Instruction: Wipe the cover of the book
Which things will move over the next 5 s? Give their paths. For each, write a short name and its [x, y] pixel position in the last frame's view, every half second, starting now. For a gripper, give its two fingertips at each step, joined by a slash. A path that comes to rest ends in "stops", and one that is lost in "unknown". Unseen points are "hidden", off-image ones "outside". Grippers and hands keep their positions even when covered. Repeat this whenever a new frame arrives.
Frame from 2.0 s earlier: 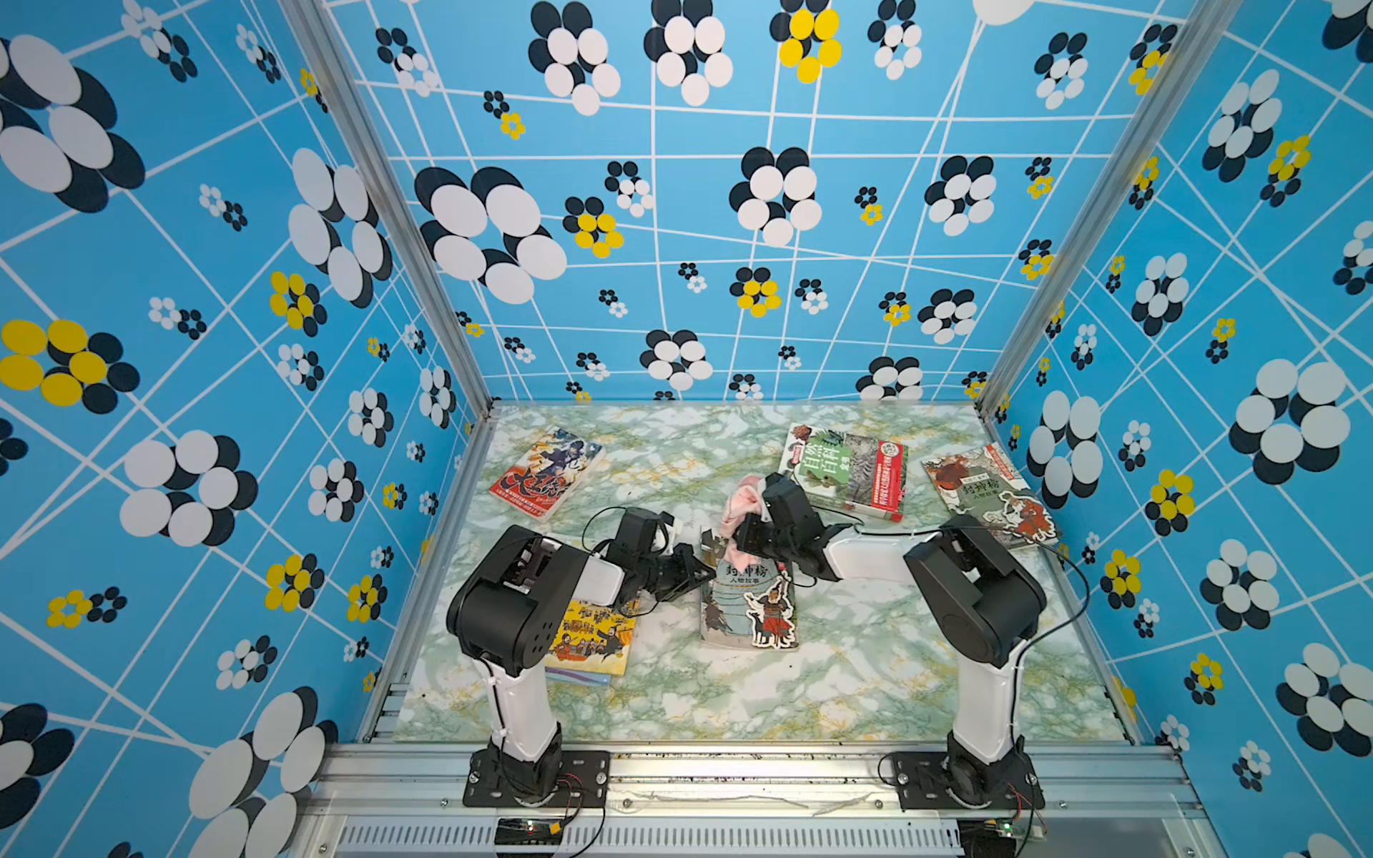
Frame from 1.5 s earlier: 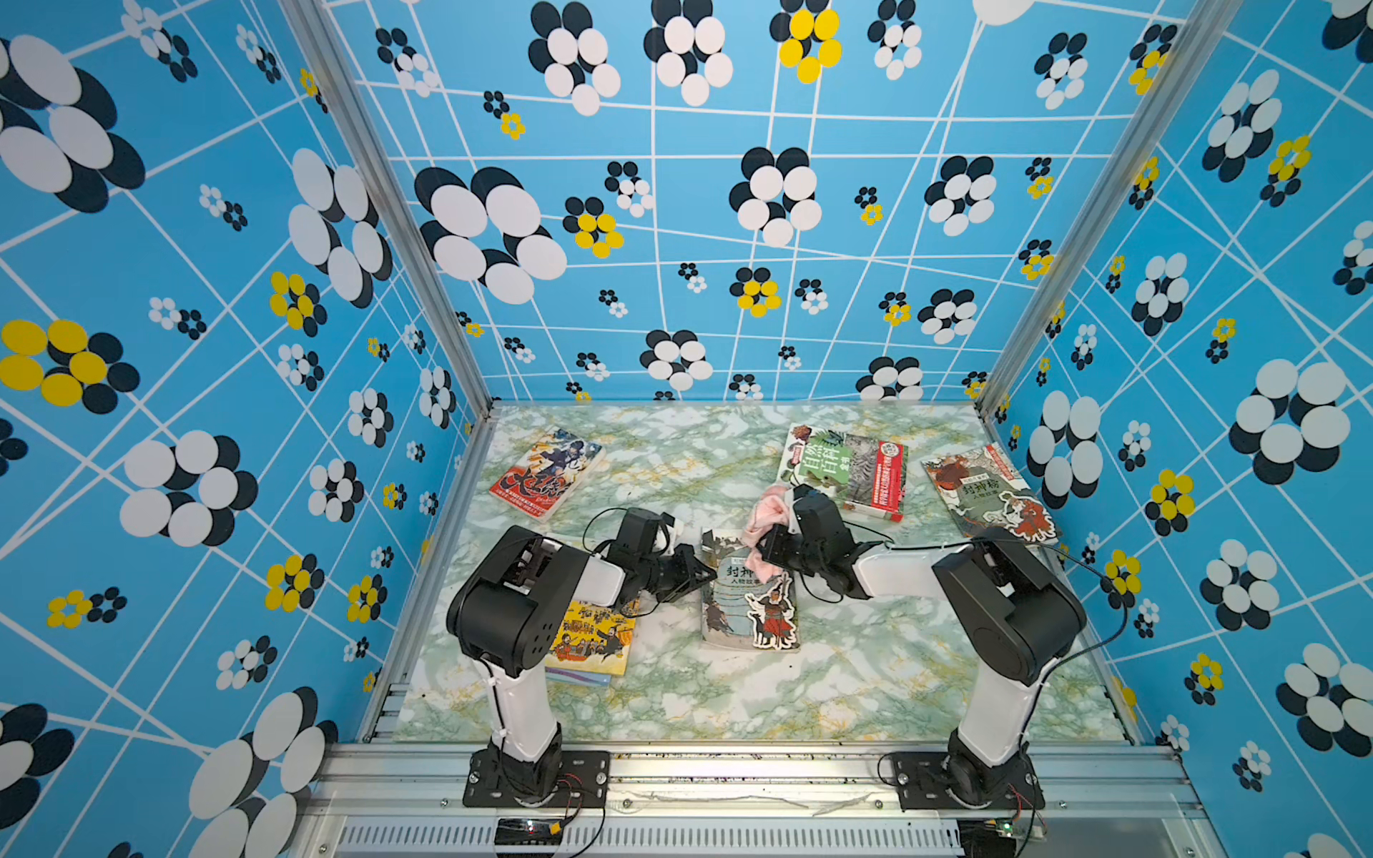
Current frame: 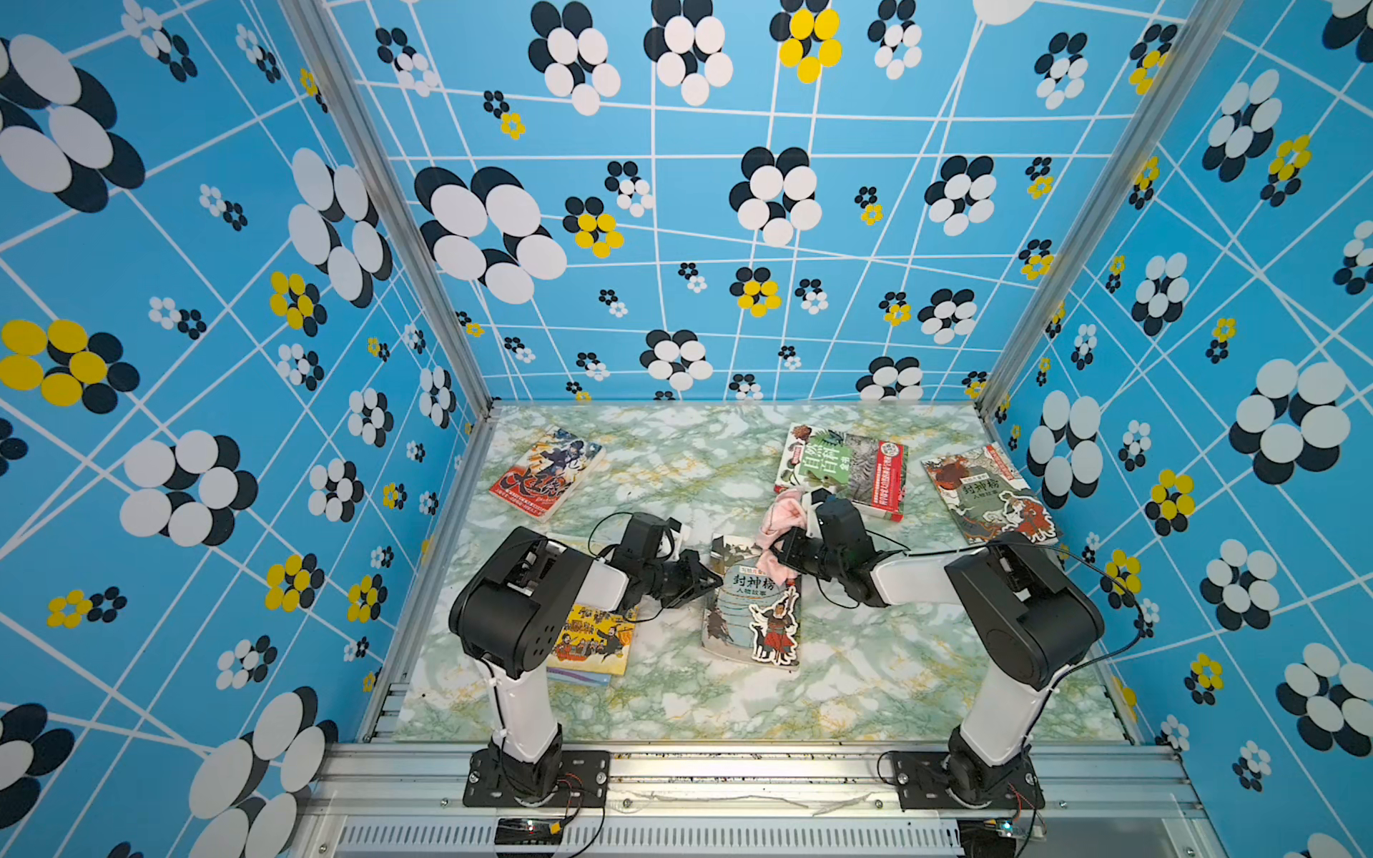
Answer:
pink cloth: [785, 538] [800, 579] [789, 579] [777, 579] [766, 579] [751, 532] [778, 570] [765, 515] [790, 571] [767, 526] [758, 523]
grey illustrated book: [751, 601] [753, 605] [752, 607] [752, 609] [751, 611] [746, 577] [743, 567] [744, 566] [744, 565] stops
robot's left gripper: [719, 584]/[721, 582] [707, 565]/[723, 553] [716, 538]/[729, 530] [734, 547]/[738, 544] [729, 553]/[730, 552] [709, 527]/[710, 526] stops
robot's right gripper: [770, 546]/[774, 548] [788, 592]/[793, 594] [786, 574]/[791, 575] [777, 558]/[782, 559] [759, 595]/[764, 595] [743, 548]/[748, 549] [772, 593]/[777, 593] [751, 523]/[756, 524] [786, 596]/[791, 596] [771, 538]/[776, 538] [754, 583]/[758, 583]

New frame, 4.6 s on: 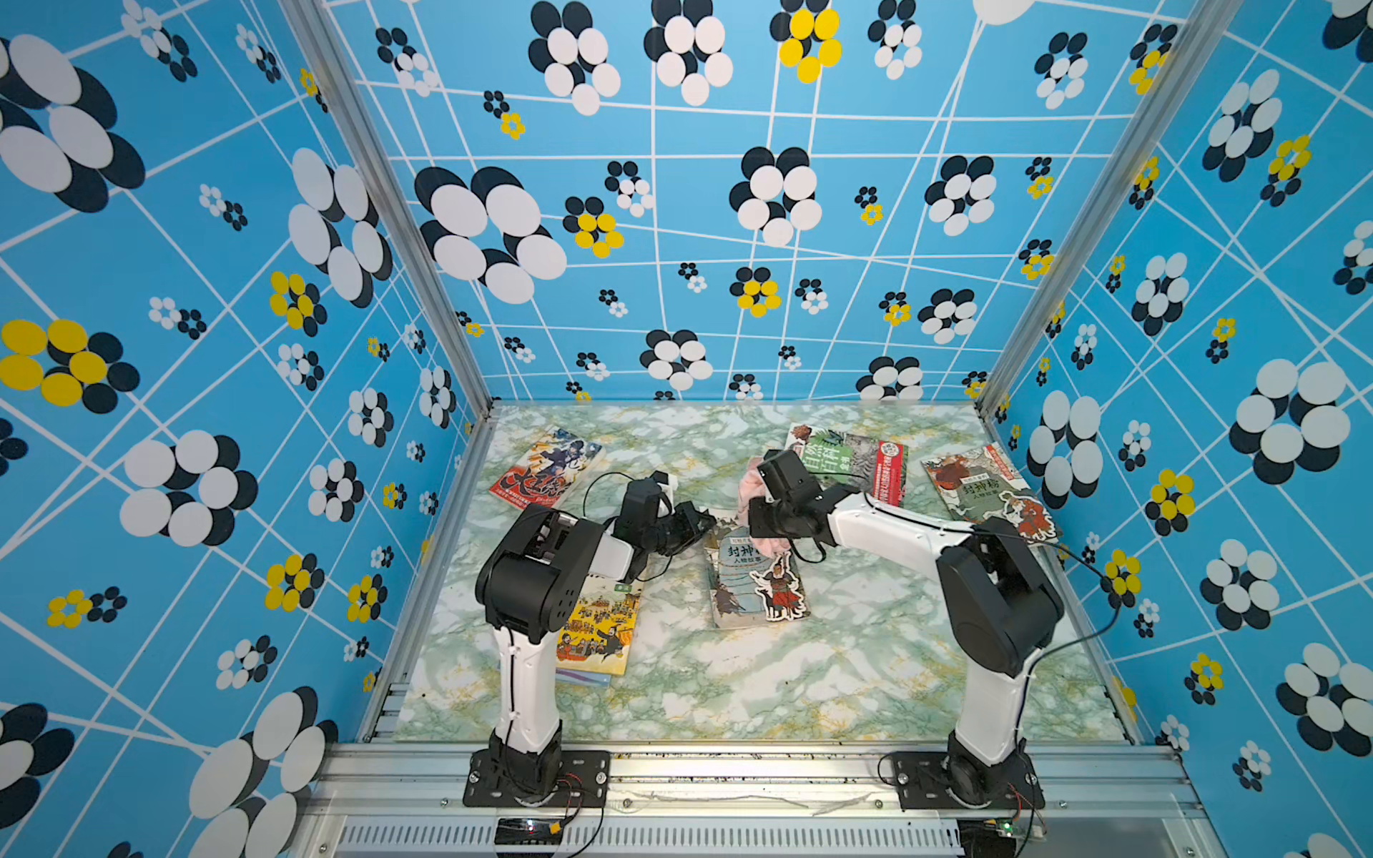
pink cloth: [759, 511] [757, 526] [752, 545] [749, 560] [737, 571] [730, 543] [720, 566] [708, 606] [709, 609] [717, 588] [723, 569]
robot's right gripper: [754, 520]/[759, 520] [762, 606]/[767, 605] [730, 535]/[735, 536] [746, 571]/[750, 572] [711, 575]/[715, 576] [732, 549]/[735, 550] [714, 616]/[717, 616] [707, 607]/[710, 608] [750, 640]/[754, 641] [741, 592]/[745, 593] [747, 594]/[752, 594]

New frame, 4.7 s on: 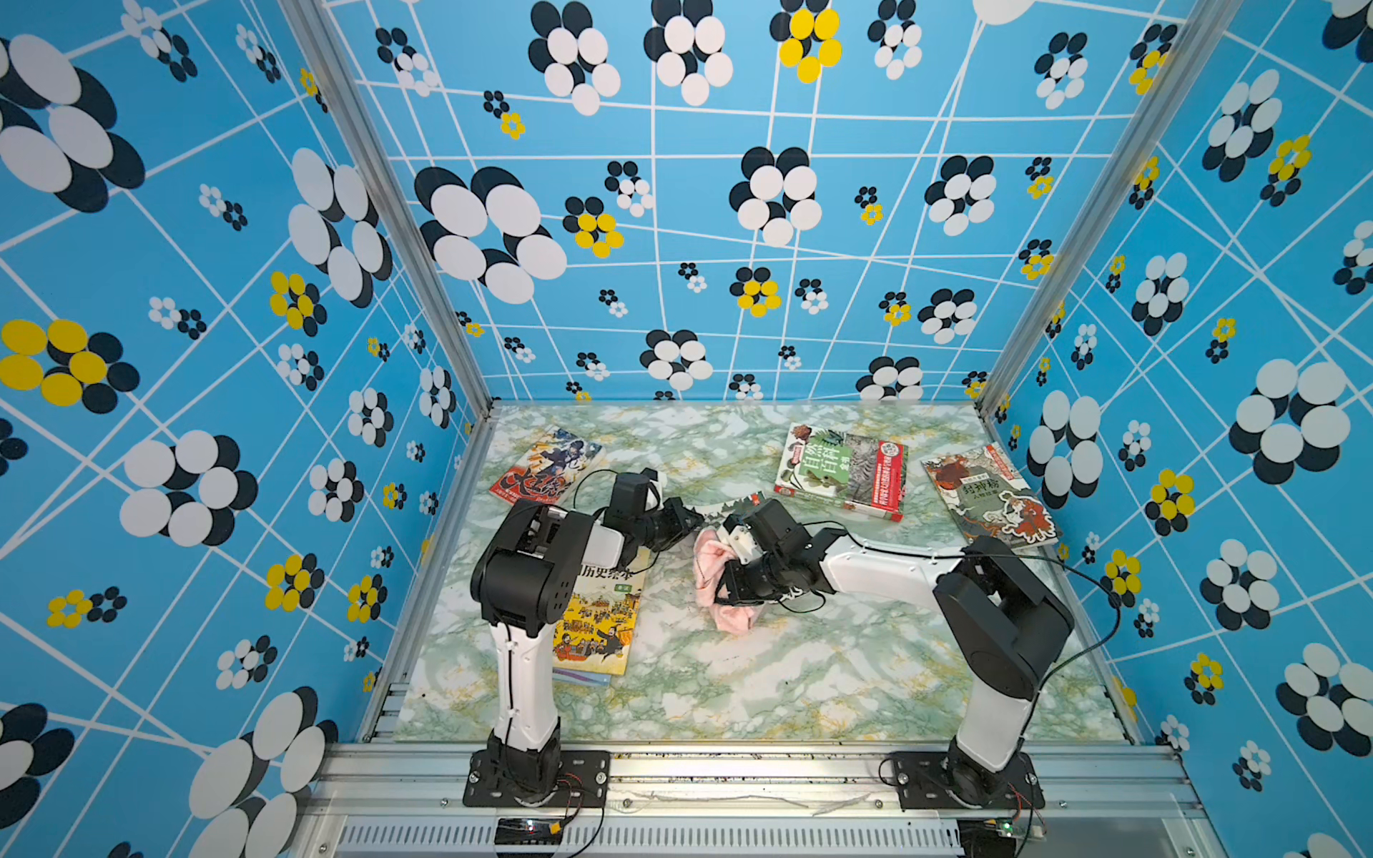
pink cloth: [721, 579] [725, 562] [729, 545] [734, 528] [767, 541] [801, 554] [826, 565] [810, 565] [774, 560] [712, 564] [687, 579]
grey illustrated book: [749, 556] [750, 559] [752, 563] [753, 566] [753, 569] [753, 572] [752, 574] [739, 571] [684, 571] [618, 590] [601, 589]
robot's left gripper: [702, 520]/[703, 519] [702, 519]/[703, 518] [710, 523]/[712, 522] [711, 527]/[712, 526] [712, 536]/[719, 530] [702, 579]/[720, 563] [716, 591]/[722, 585] [719, 572]/[720, 571] [658, 570]/[660, 569] [590, 577]/[593, 577] [605, 566]/[607, 565]
robot's right gripper: [713, 598]/[717, 598] [789, 586]/[794, 588] [734, 594]/[739, 594] [723, 540]/[726, 542] [798, 561]/[802, 563] [816, 574]/[821, 576] [809, 575]/[813, 577] [799, 580]/[803, 583] [758, 571]/[763, 573] [693, 577]/[697, 578] [678, 595]/[683, 595]

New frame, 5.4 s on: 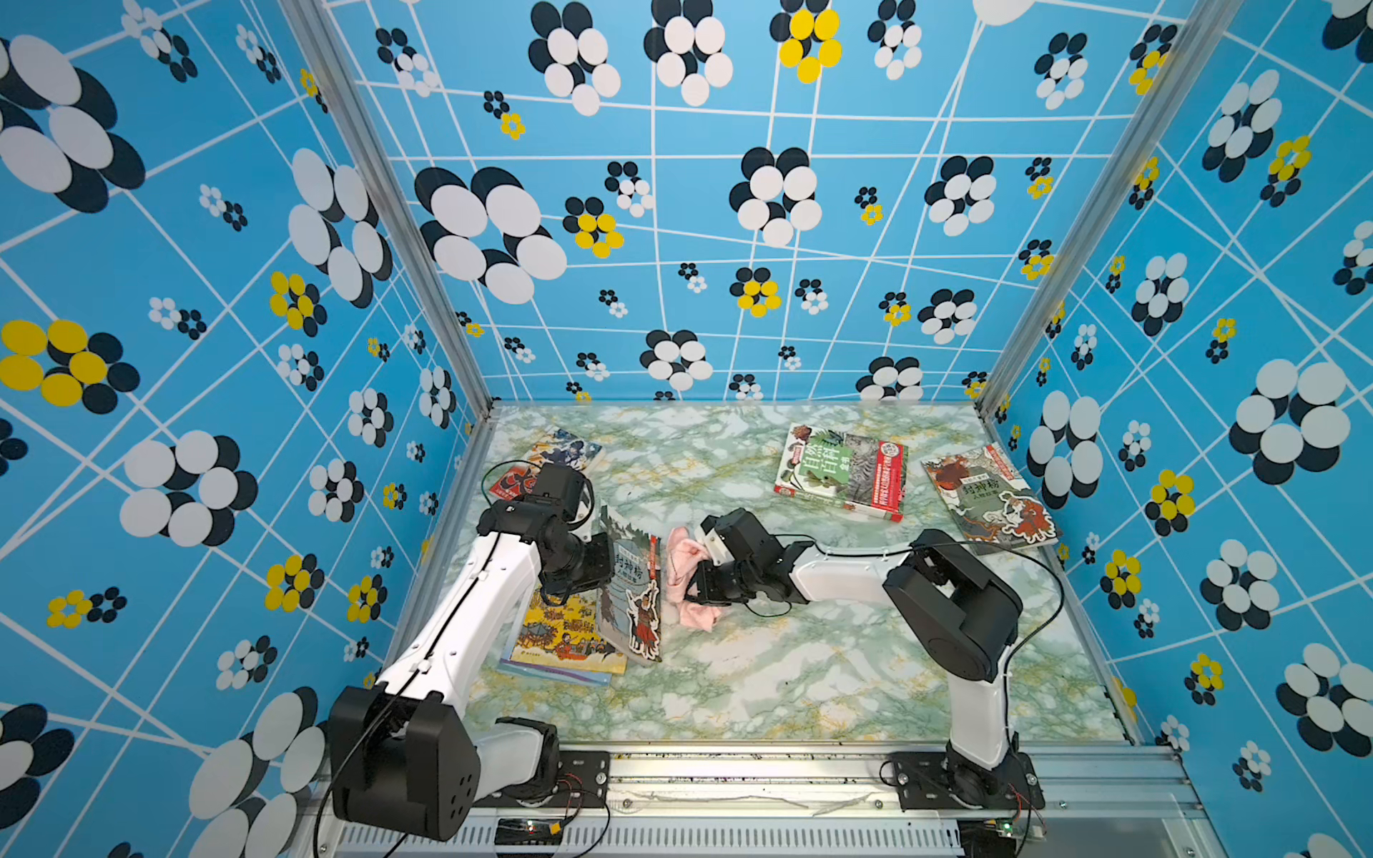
pink cloth: [691, 579] [681, 585] [669, 593] [659, 604] [699, 583] [727, 573] [732, 571] [749, 528] [736, 519] [702, 545] [682, 531]
grey illustrated book: [629, 583] [616, 593] [601, 603] [587, 607] [582, 607] [581, 607] [581, 607] [581, 607] [584, 607] [588, 618] [590, 622]
red and blue comic book: [545, 472] [545, 472] [545, 472] [545, 472] [545, 472] [545, 472] [545, 472] [556, 476] [607, 487] [629, 499] [637, 500]
robot's left gripper: [607, 580]/[609, 579] [577, 587]/[581, 586] [520, 567]/[578, 568] [537, 488]/[589, 472] [540, 456]/[580, 438] [516, 434]/[554, 417] [511, 460]/[550, 441] [530, 462]/[566, 443] [598, 459]/[634, 447] [628, 473]/[667, 463] [595, 475]/[635, 464]
robot's right gripper: [683, 594]/[687, 595] [677, 598]/[682, 598] [663, 613]/[667, 613] [644, 630]/[648, 629] [696, 591]/[700, 590] [720, 591]/[725, 591] [723, 585]/[728, 585] [739, 544]/[743, 544] [729, 533]/[734, 533] [696, 554]/[701, 555] [662, 549]/[666, 550]

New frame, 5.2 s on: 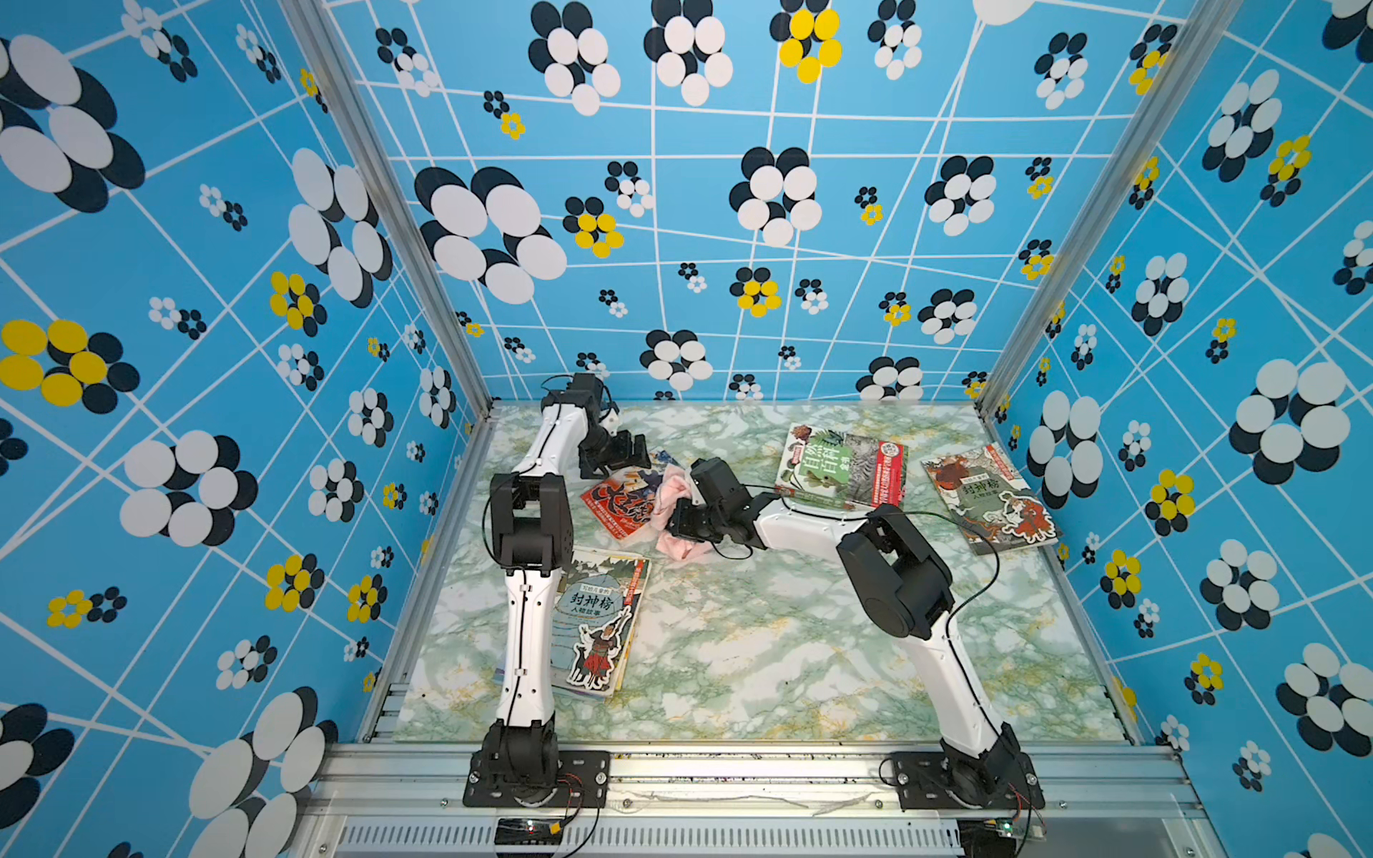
pink cloth: [678, 515] [732, 501] [772, 545] [786, 550] [751, 510] [749, 527] [739, 574] [742, 558] [762, 553] [765, 532] [738, 529]
red and blue comic book: [637, 498] [682, 499] [723, 550] [749, 586] stops
robot's left gripper: [612, 476]/[651, 466] [647, 504]/[686, 490] [693, 552]/[733, 540] [696, 597]/[739, 585] [664, 552]/[708, 537] [651, 539]/[697, 529] [639, 536]/[688, 530] stops
robot's right gripper: [666, 523]/[670, 524] [718, 507]/[722, 509] [764, 564]/[769, 565] [779, 553]/[784, 553] [754, 518]/[760, 517] [733, 568]/[737, 568] [737, 593]/[742, 593] [724, 577]/[728, 578] [711, 539]/[715, 540] [758, 543]/[761, 545] [727, 540]/[731, 541]

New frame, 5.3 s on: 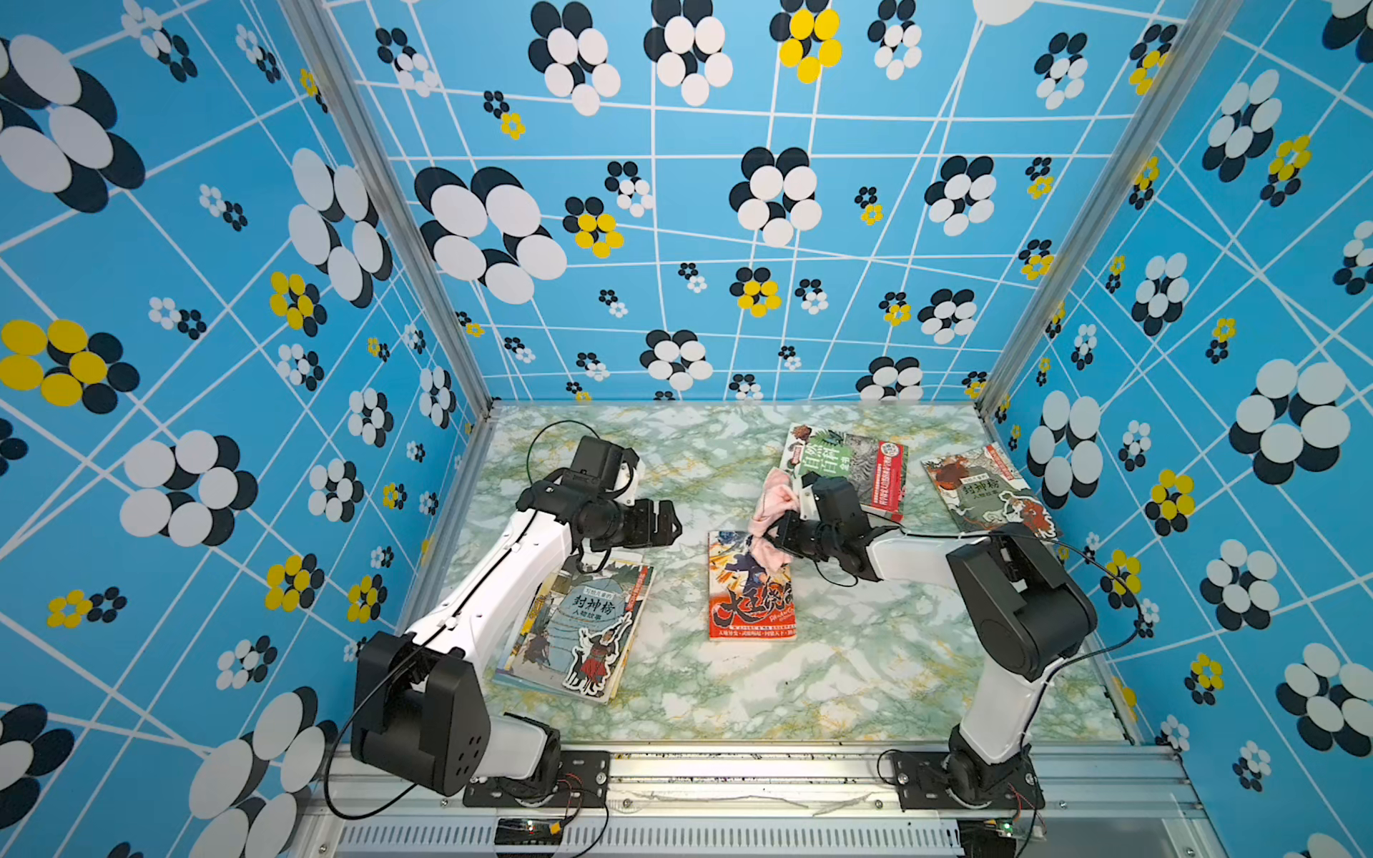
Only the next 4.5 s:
pink cloth: [772, 523] [772, 530] [735, 532] [711, 547] [714, 571] [735, 580] [706, 594] [764, 594] [772, 601] [759, 553]
robot's right gripper: [762, 533]/[766, 534] [752, 546]/[756, 548] [705, 559]/[709, 560] [717, 594]/[721, 593] [709, 575]/[713, 575] [731, 622]/[735, 622] [704, 613]/[708, 613] [758, 612]/[763, 612] [768, 619]/[772, 619] [756, 571]/[761, 572]

